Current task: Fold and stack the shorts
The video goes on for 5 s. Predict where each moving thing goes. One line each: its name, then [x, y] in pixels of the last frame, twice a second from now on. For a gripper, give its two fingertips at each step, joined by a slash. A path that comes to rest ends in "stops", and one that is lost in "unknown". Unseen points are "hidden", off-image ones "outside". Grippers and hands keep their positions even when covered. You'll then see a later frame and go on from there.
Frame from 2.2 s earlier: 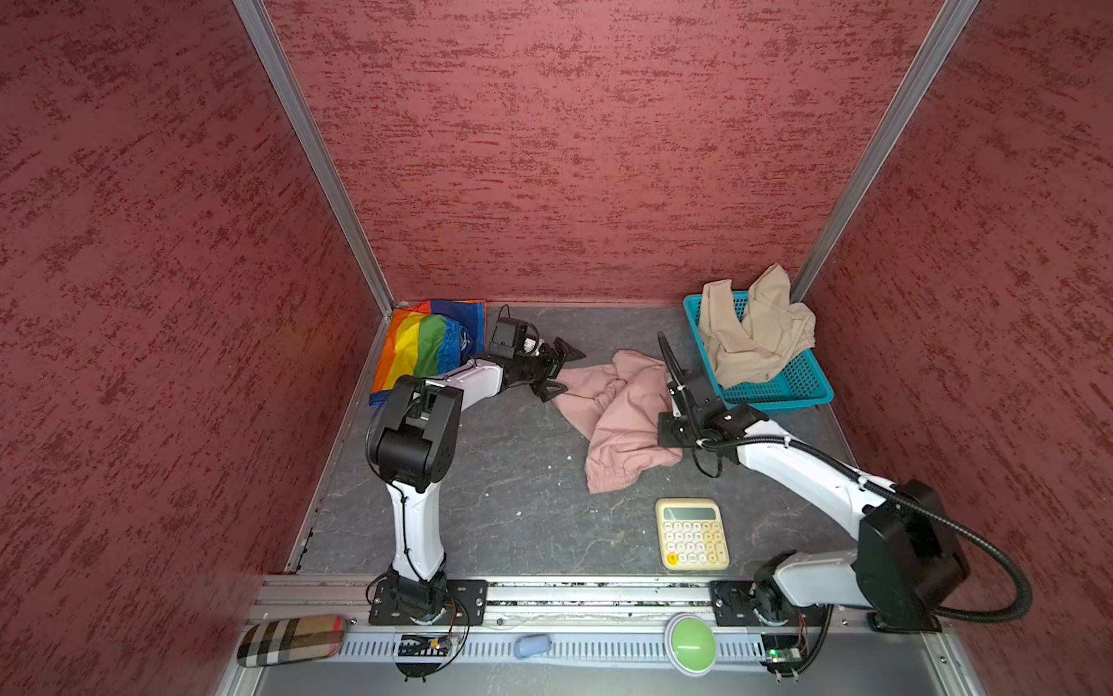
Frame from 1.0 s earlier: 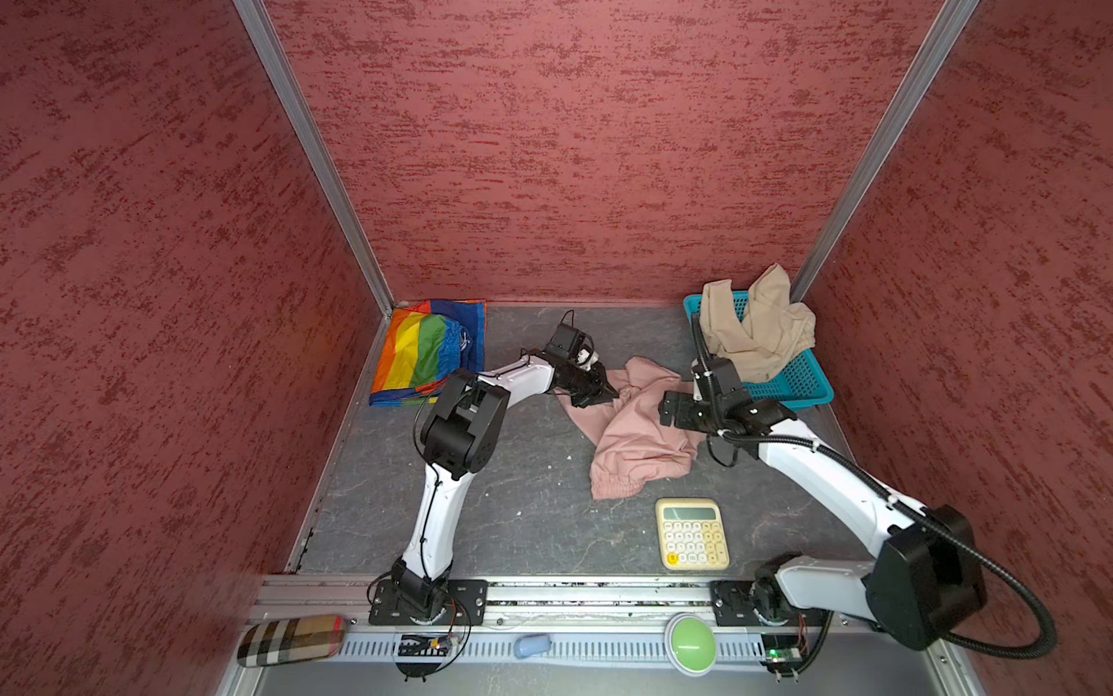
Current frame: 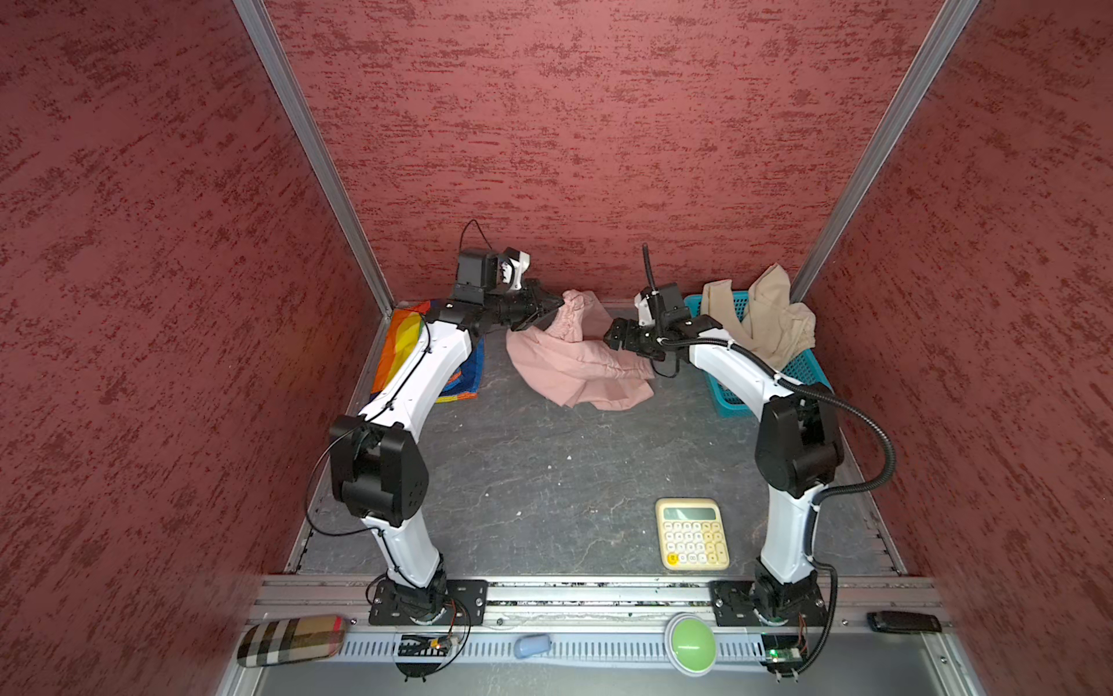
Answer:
pink shorts: [576, 358] [556, 385] [537, 393] [546, 401] [556, 409] [552, 421] [552, 417] [556, 398] [540, 412] stops
robot's left gripper: [561, 302]/[562, 301] [500, 332]/[501, 331] [470, 347]/[471, 345] [507, 370]/[508, 369] [527, 397]/[528, 397] [509, 392]/[510, 392] [498, 387]/[500, 387] [462, 369]/[464, 368] [442, 391]/[443, 390] stops
robot's right gripper: [604, 339]/[636, 347] [597, 351]/[630, 359] [593, 423]/[628, 423] [605, 326]/[639, 331] [581, 331]/[609, 344] [533, 342]/[556, 359] [538, 339]/[539, 339] [600, 324]/[600, 324] [614, 384]/[642, 400] [613, 365]/[631, 390] [594, 367]/[601, 390]

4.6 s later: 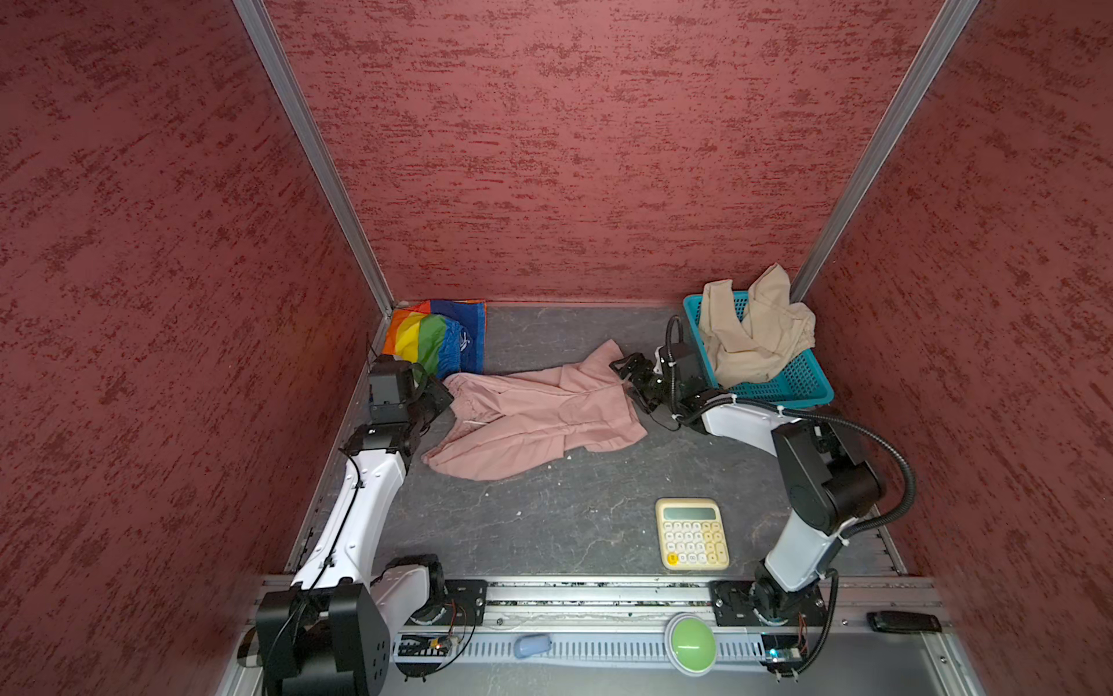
pink shorts: [537, 414] [535, 414] [532, 413] [527, 410] [557, 331] [587, 278] [580, 351] [576, 405] [571, 414] [578, 431] [583, 417]
robot's left gripper: [441, 389]/[443, 388] [444, 385]/[445, 384] [442, 380]/[444, 379] [442, 380]/[444, 379] [425, 278]/[426, 277] [398, 217]/[400, 216] [450, 246]/[452, 245] [478, 333]/[479, 332] [457, 318]/[458, 317] [462, 408]/[463, 406] [475, 392]/[476, 390]
robot's right gripper: [611, 364]/[626, 389] [594, 368]/[600, 389] [619, 363]/[619, 370] [615, 364]/[616, 364] [678, 229]/[678, 229] [817, 145]/[817, 146] [742, 178]/[742, 179] [671, 279]/[671, 279] [660, 306]/[661, 306] [652, 455]/[652, 455] [646, 368]/[646, 368]

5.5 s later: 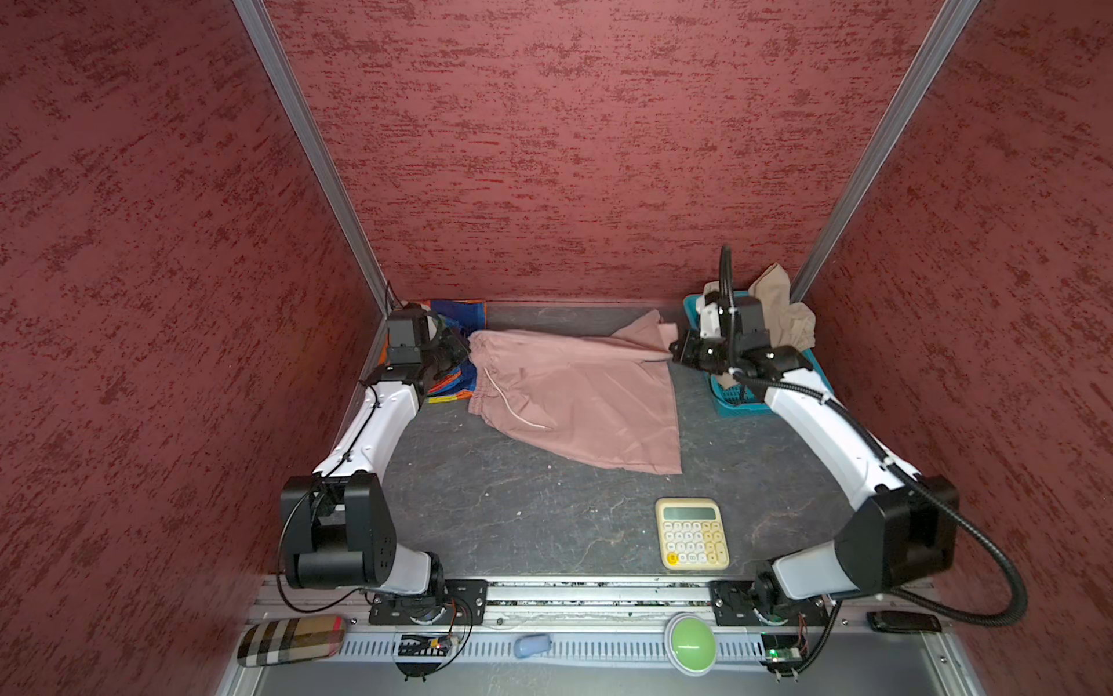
robot's left gripper: [466, 344]/[467, 343] [466, 416]/[467, 415] [475, 411]/[476, 410] [488, 389]/[489, 388] [476, 404]/[497, 389] [483, 418]/[501, 385] [494, 446]/[496, 410] [500, 433]/[497, 415] [491, 377]/[491, 375] [493, 333]/[493, 331] [494, 382]/[494, 380]
robot's right gripper: [671, 349]/[672, 349] [662, 457]/[662, 458] [654, 387]/[655, 387] [675, 396]/[675, 397] [673, 437]/[674, 438] [678, 426]/[678, 427] [678, 435]/[679, 435] [677, 434]/[677, 434] [675, 403]/[675, 403] [682, 333]/[682, 333] [685, 417]/[686, 418]

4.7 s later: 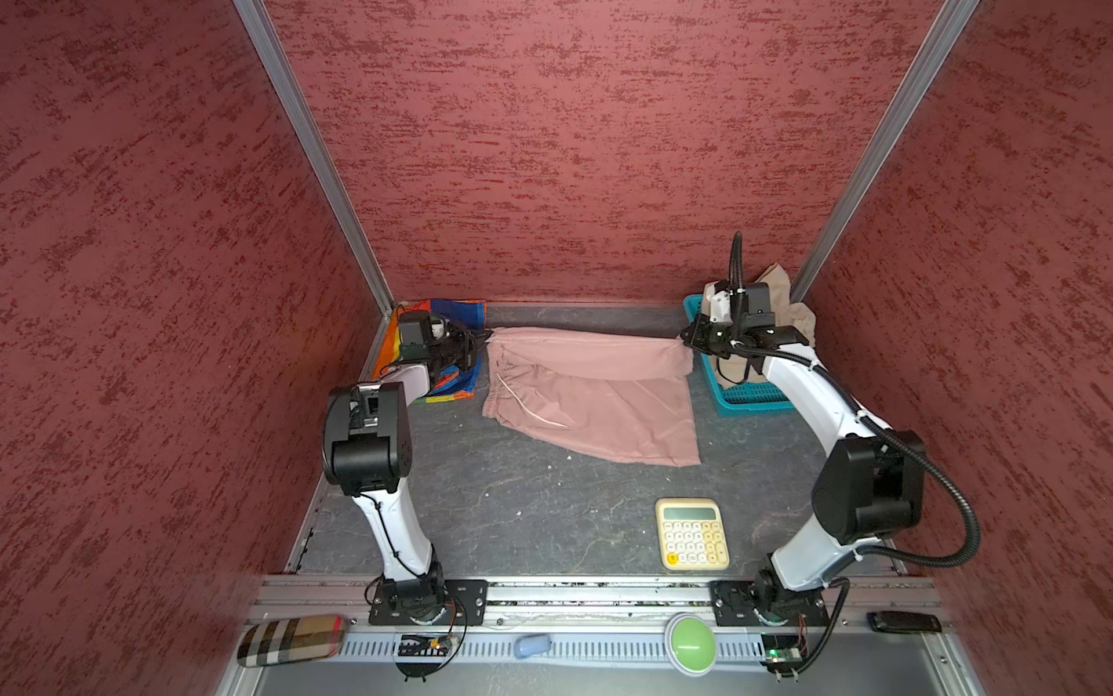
robot's left gripper: [491, 335]/[492, 333] [496, 419]/[496, 417] [494, 420]/[494, 418] [484, 423]/[484, 420] [485, 421]/[485, 418] [486, 422]/[486, 420] [458, 406]/[465, 371] [529, 377]/[543, 345] [511, 390]/[521, 357] [510, 406]/[520, 374] [527, 362]/[539, 332]
robot's right gripper: [683, 334]/[684, 334] [685, 459]/[685, 459] [683, 466]/[684, 466] [665, 396]/[665, 396] [679, 426]/[679, 427] [676, 436]/[685, 440] [673, 386]/[698, 396] [612, 380]/[641, 394] [585, 333]/[604, 349] [619, 321]/[638, 339] [571, 311]/[590, 325]

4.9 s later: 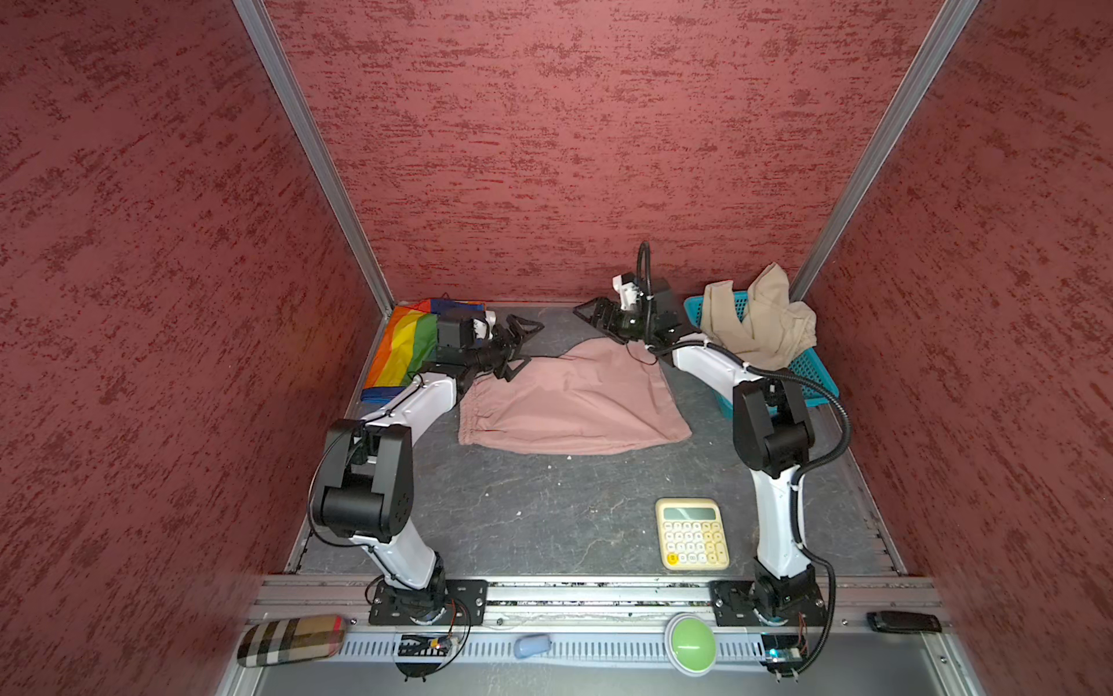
robot's left gripper: [529, 358]/[541, 328] [510, 417]/[521, 384] [502, 424]/[512, 392] [507, 396]/[521, 364] [506, 447]/[522, 414] [502, 438]/[522, 407] [443, 431]/[467, 402] [452, 434]/[472, 417] [469, 423]/[471, 421] [469, 420]/[471, 419] [467, 406]/[470, 406]
robot's right gripper: [577, 309]/[597, 324] [539, 351]/[554, 369] [581, 327]/[595, 344] [609, 313]/[627, 330] [608, 402]/[628, 419] [633, 420]/[656, 436] [631, 395]/[659, 405] [637, 401]/[664, 413] [642, 402]/[668, 416] [652, 404]/[683, 416] [650, 392]/[675, 399]

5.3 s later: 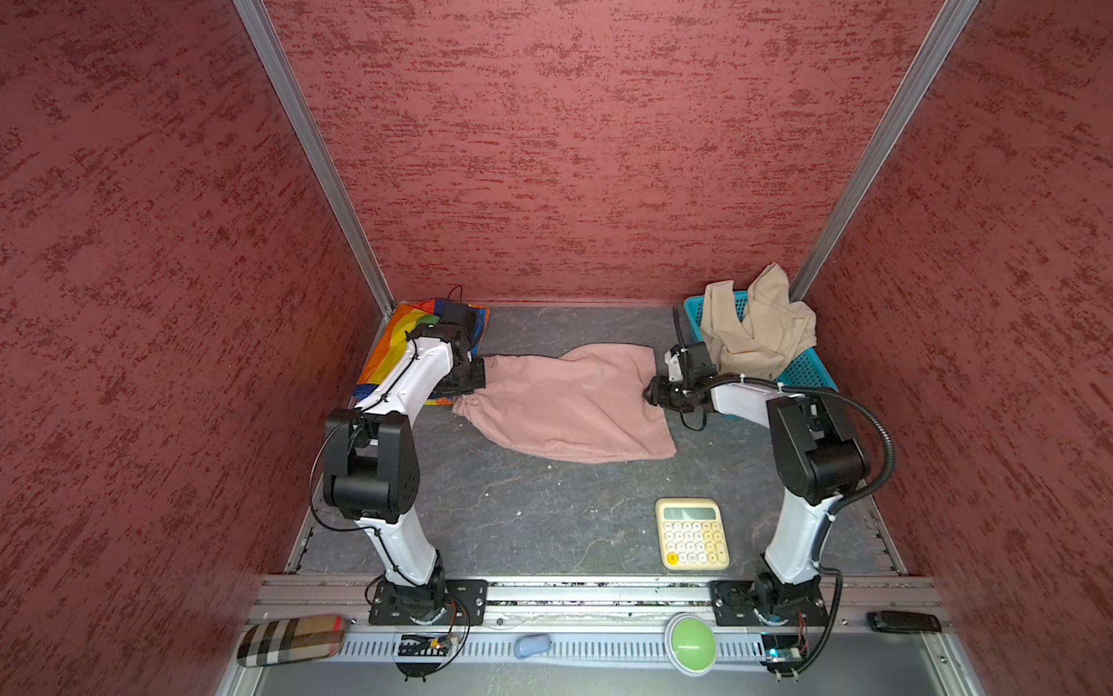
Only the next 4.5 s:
pink shorts: [574, 404] [575, 409] [587, 410] [594, 412] stops
robot's left gripper: [465, 391]/[468, 391] [490, 371]/[493, 371] [551, 365]/[554, 366] [588, 368]/[591, 368] [605, 374]/[608, 374] [600, 360]/[638, 352] [559, 397]/[585, 372] [555, 369]/[578, 343] [544, 381]/[576, 369] [545, 371]/[564, 368]
robot's right gripper: [643, 395]/[660, 400] [635, 403]/[644, 405] [634, 403]/[642, 406] [632, 403]/[640, 406] [630, 404]/[638, 407] [629, 405]/[656, 414] [612, 389]/[648, 392] [623, 415]/[633, 415] stops

